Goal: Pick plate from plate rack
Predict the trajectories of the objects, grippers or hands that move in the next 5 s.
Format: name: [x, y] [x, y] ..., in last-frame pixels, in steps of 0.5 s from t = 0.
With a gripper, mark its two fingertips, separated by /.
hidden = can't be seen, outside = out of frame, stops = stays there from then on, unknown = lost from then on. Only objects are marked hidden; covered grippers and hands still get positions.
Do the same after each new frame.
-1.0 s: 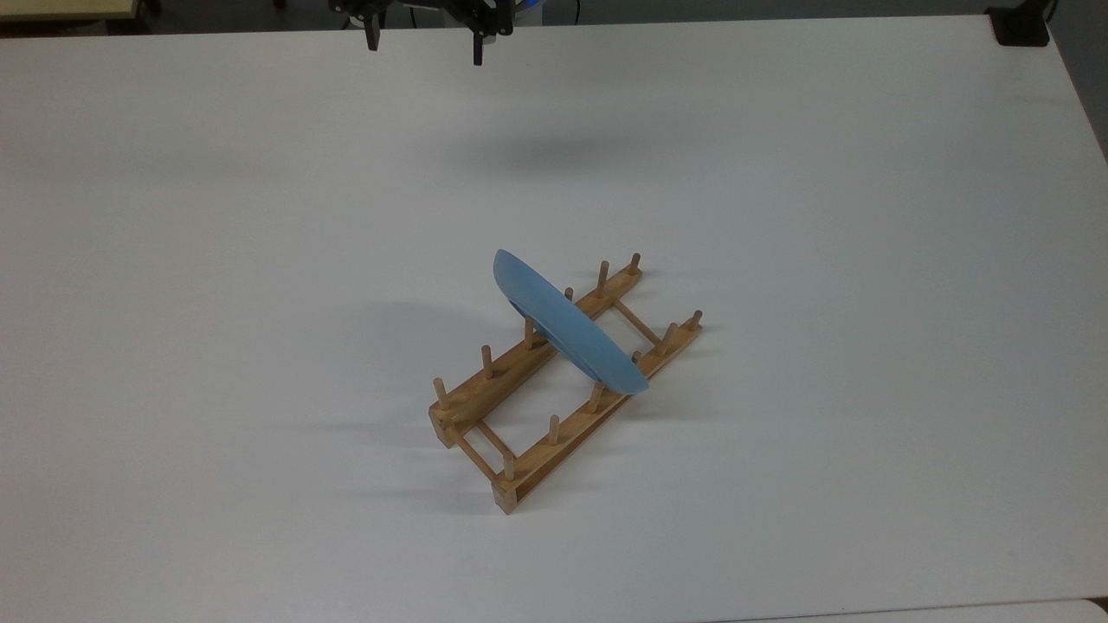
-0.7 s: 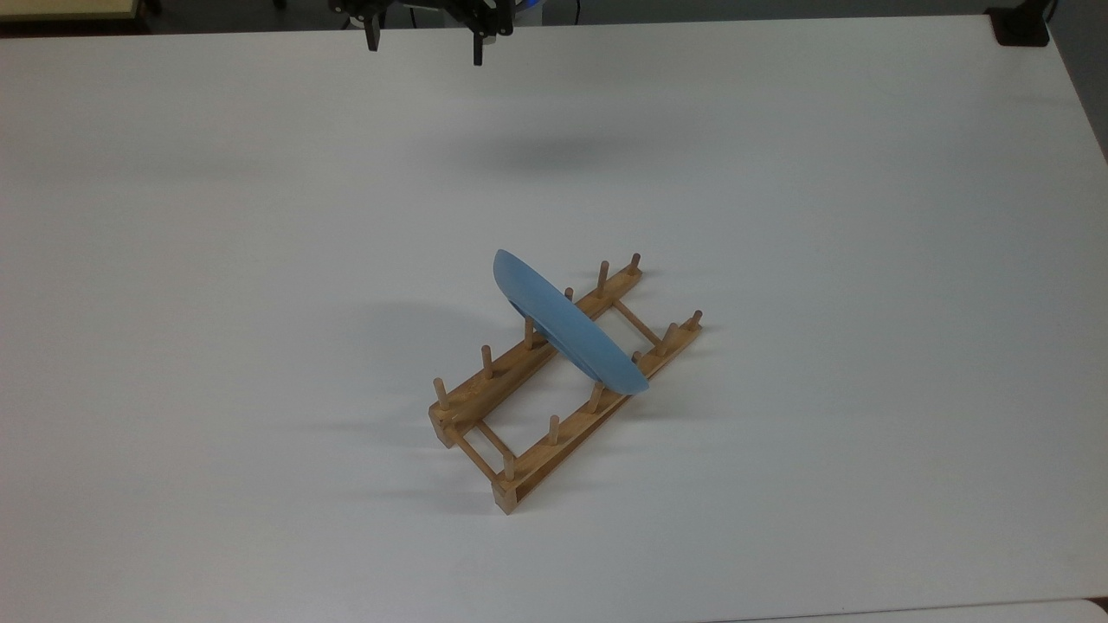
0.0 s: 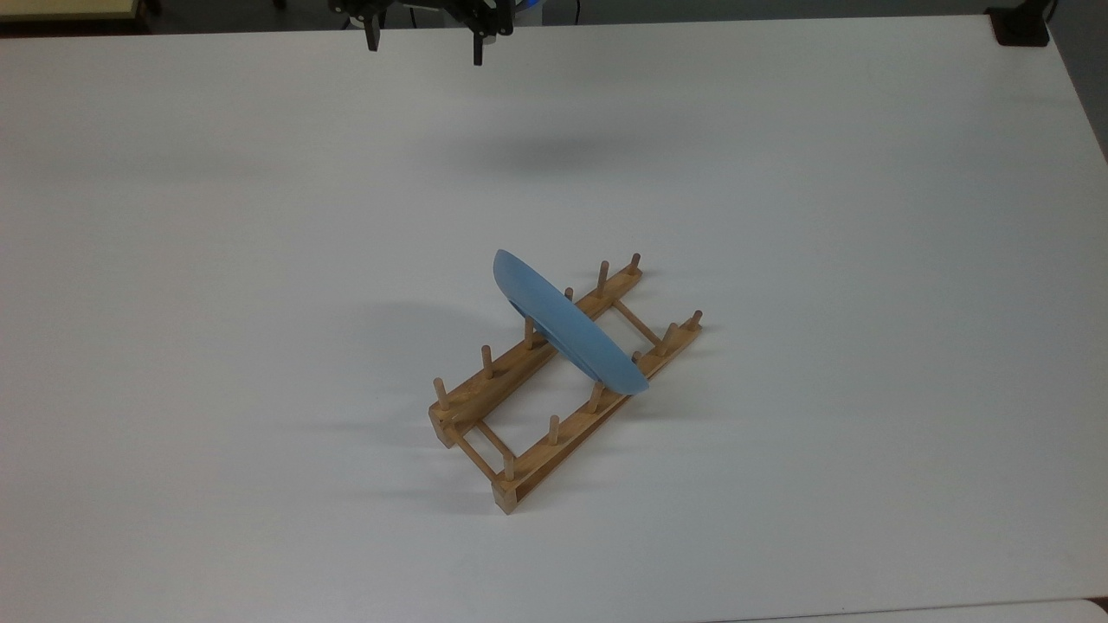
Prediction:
blue plate: [568, 324] [568, 324] [568, 324] [567, 324] [567, 326] [568, 327] [571, 328] [578, 328] [578, 317] [543, 281] [510, 191]
wooden plate rack: [564, 379] [564, 379] [564, 379] [564, 379] [564, 381] [564, 381] [572, 386] [589, 398] stops
gripper: [382, 48]/[476, 62] [383, 52]/[476, 65] [384, 102]/[480, 111] [451, 210]/[498, 212] [481, 261]/[516, 264] [492, 272]/[519, 275] [496, 273]/[511, 274] [488, 274]/[496, 275] [481, 262]/[488, 263] [441, 223]/[449, 225] [400, 158]/[407, 158]

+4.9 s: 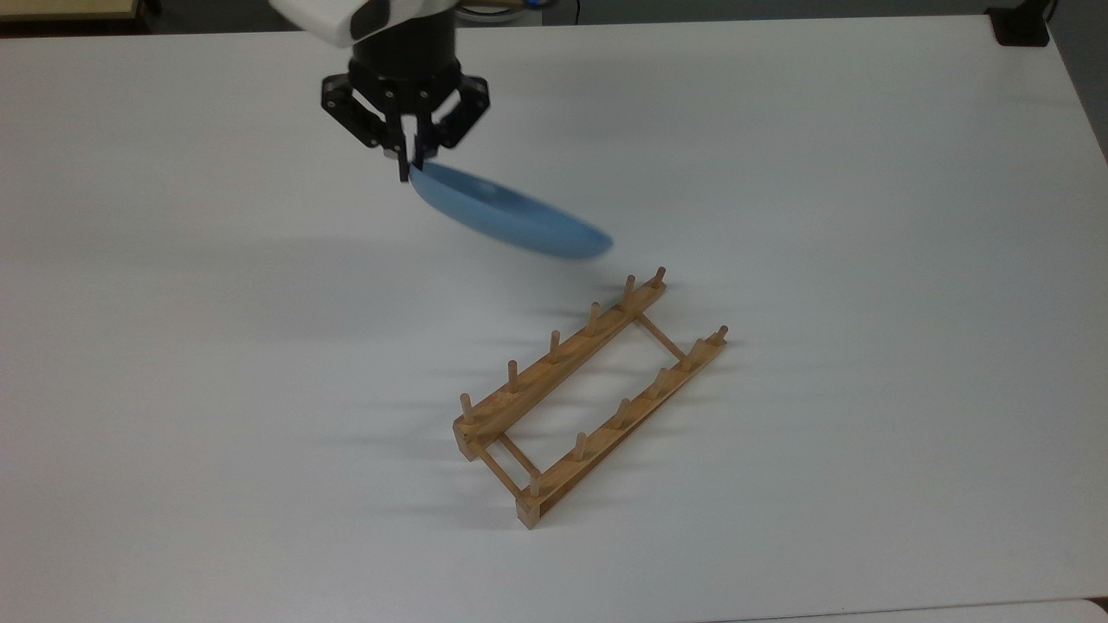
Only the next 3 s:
blue plate: [511, 209] [508, 148] [514, 140] stops
gripper: [407, 175]/[415, 175] [414, 154]/[419, 151] [442, 176]/[446, 173] [441, 185]/[457, 172] [404, 193]/[474, 162] [396, 102]/[486, 97] [403, 39]/[498, 50]

